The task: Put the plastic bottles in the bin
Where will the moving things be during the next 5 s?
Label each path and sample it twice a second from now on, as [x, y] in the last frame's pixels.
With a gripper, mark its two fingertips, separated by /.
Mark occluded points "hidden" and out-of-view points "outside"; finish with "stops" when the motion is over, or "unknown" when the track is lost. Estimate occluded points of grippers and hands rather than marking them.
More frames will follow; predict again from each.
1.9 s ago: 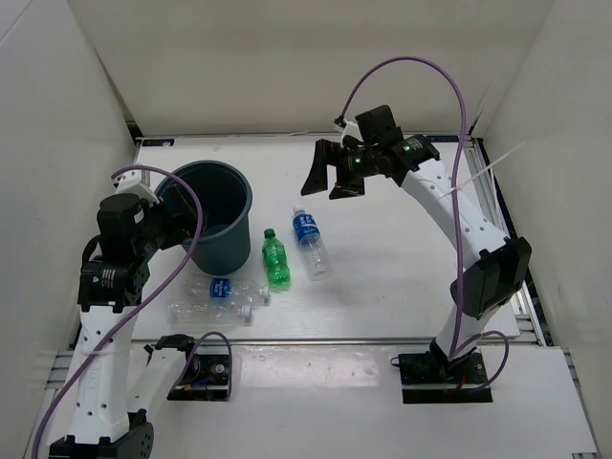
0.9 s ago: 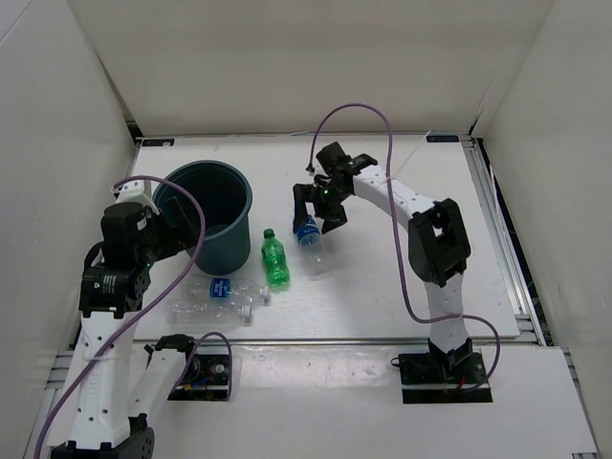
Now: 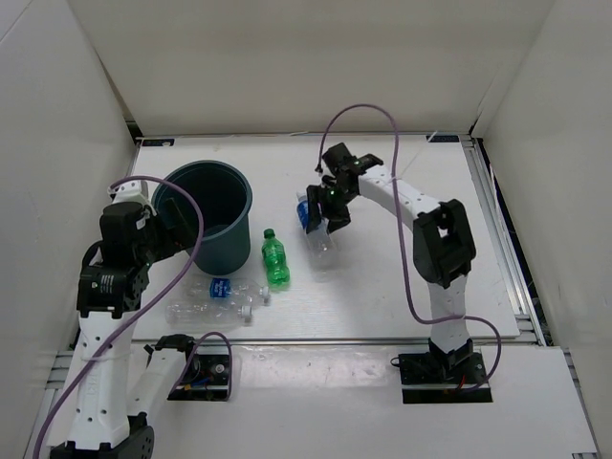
clear bottle with blue label: [315, 227] [278, 126] [222, 170] [210, 191] [213, 203] [212, 211] [213, 214] [215, 218] stops
green plastic bottle: [275, 259] [275, 259] [275, 259] [275, 259] [275, 259] [275, 259] [289, 248] [303, 236] [236, 178] [197, 209] [194, 225]
robot's left gripper: [155, 240]/[190, 228] [126, 244]/[163, 226] [128, 255]/[163, 233] [134, 262]/[165, 237] [138, 267]/[167, 241] [137, 272]/[166, 245] [136, 277]/[167, 251] [142, 283]/[169, 254] [161, 302]/[186, 274] [167, 312]/[191, 284] [186, 319]/[198, 286]
robot's right gripper: [309, 232]/[327, 232] [270, 141]/[287, 141] [203, 178]/[226, 167] [250, 155]/[284, 144] [281, 229]/[309, 224] [273, 253]/[297, 253] [270, 257]/[287, 259] [298, 236]/[312, 240] [220, 139]/[233, 137] [214, 190]/[242, 180] [248, 168]/[276, 158]

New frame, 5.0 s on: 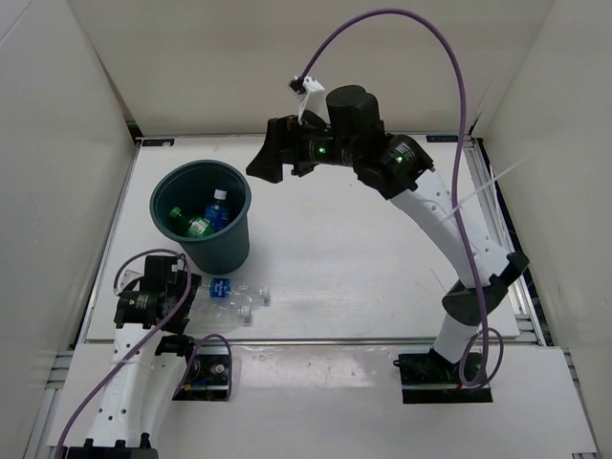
clear unlabelled bottle: [208, 312] [208, 312] [211, 309] [206, 255] [165, 192] [214, 196] [221, 203] [225, 206] stops
clear bottle with blue label: [226, 291] [226, 291] [226, 291] [226, 291] [226, 291] [226, 291] [226, 291] [226, 291] [227, 292] [222, 265] [195, 187]
robot's left gripper: [186, 319]/[198, 286] [200, 326]/[205, 296] [206, 323]/[208, 302] [198, 266]/[198, 242] [138, 191]/[152, 166] [123, 196]/[147, 162] [188, 303]/[190, 269] [218, 299]/[215, 268] [229, 305]/[226, 283] [230, 291]/[226, 268] [185, 199]/[187, 173]
robot's right gripper: [248, 169]/[276, 158] [262, 177]/[289, 170] [277, 176]/[303, 172] [280, 181]/[305, 179] [287, 175]/[312, 174] [296, 178]/[320, 178] [296, 180]/[320, 181] [305, 179]/[329, 181] [311, 178]/[335, 180] [313, 181]/[337, 185] [312, 182]/[335, 187]

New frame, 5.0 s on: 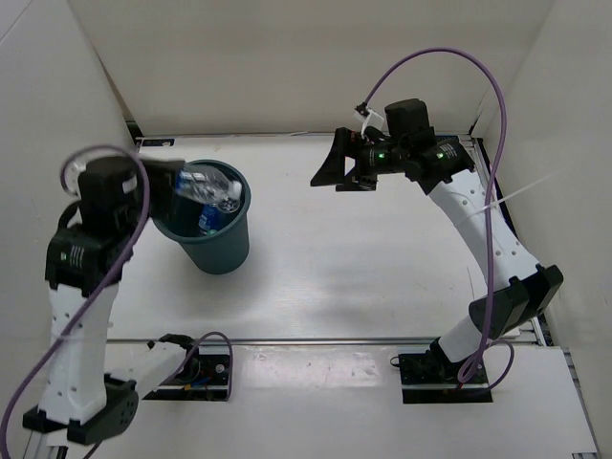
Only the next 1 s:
clear bottle with blue label: [193, 182] [172, 170] [179, 209]
robot's left gripper: [178, 188]/[181, 162] [148, 168]/[176, 144] [123, 177]/[158, 149]
robot's right gripper: [312, 182]/[335, 188] [313, 180]/[336, 185] [326, 169]/[349, 178]

